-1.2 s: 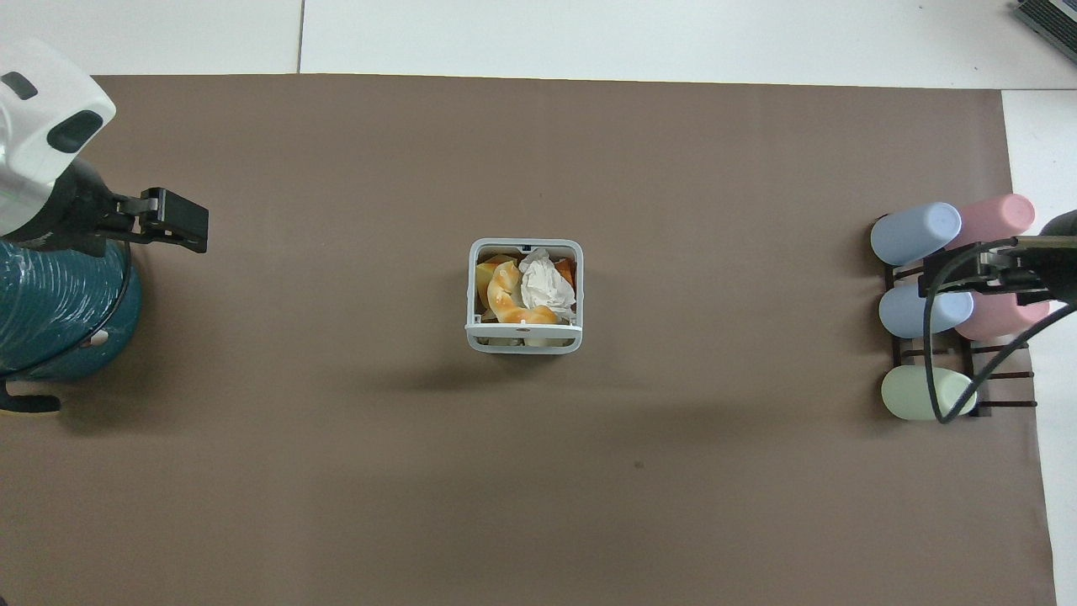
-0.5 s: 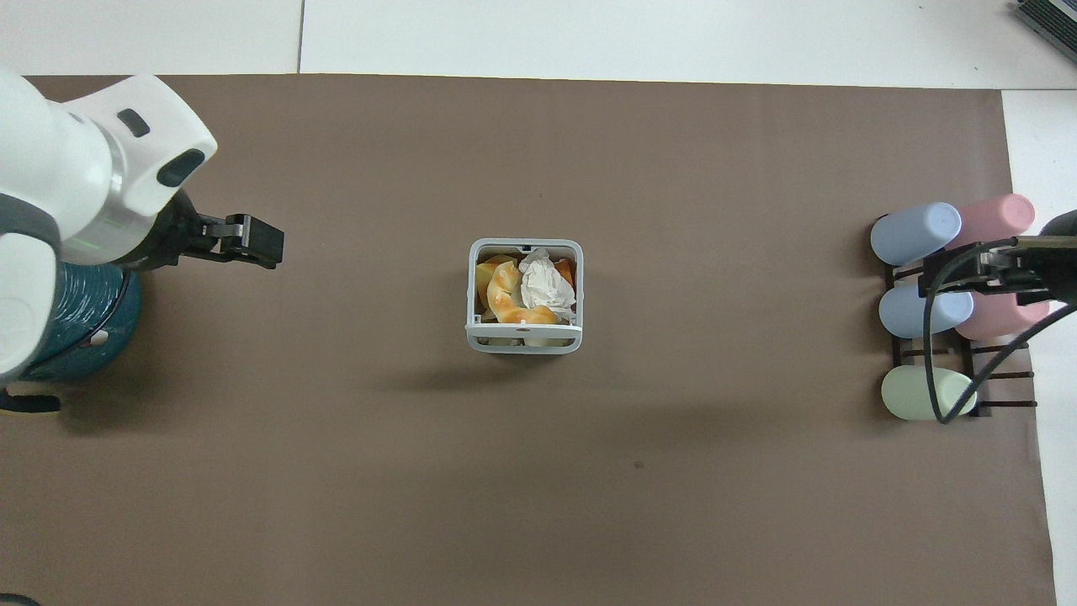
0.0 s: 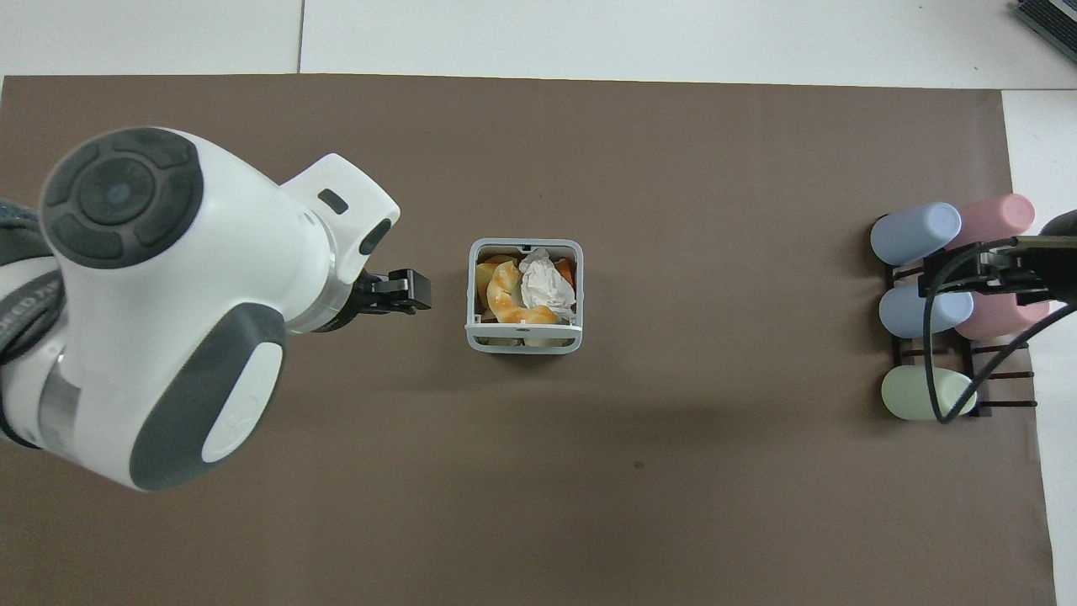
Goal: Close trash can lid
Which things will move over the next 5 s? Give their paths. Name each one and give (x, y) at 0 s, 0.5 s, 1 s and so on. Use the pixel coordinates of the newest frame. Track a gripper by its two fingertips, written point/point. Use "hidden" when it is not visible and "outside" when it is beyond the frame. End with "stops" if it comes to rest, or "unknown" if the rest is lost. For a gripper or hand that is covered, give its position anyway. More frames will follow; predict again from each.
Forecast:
white trash can lid: (525, 333) (525, 333) (525, 333) (525, 332) (525, 322) (525, 306) (525, 297) stops
robot's left gripper: (404, 297)/(320, 304) (445, 338)/(431, 341) (513, 348)/(504, 351) (507, 313)/(499, 317) (513, 293)/(505, 298) (511, 267)/(506, 270) (518, 260)/(518, 260) (526, 245)/(526, 245) (526, 244)/(526, 245) (497, 234)/(496, 234) (321, 250)/(320, 250)

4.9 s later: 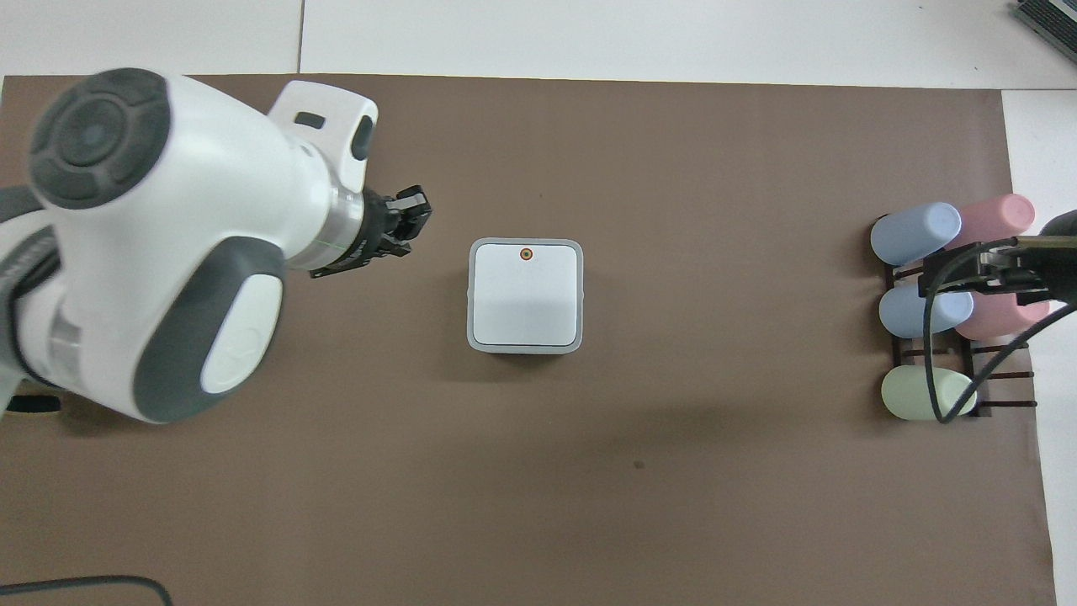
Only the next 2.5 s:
robot's left gripper: (398, 239)/(398, 239) (169, 268)/(168, 268) (145, 279)/(130, 280) (175, 257)/(84, 258) (176, 240)/(82, 241) (175, 240)/(80, 239)

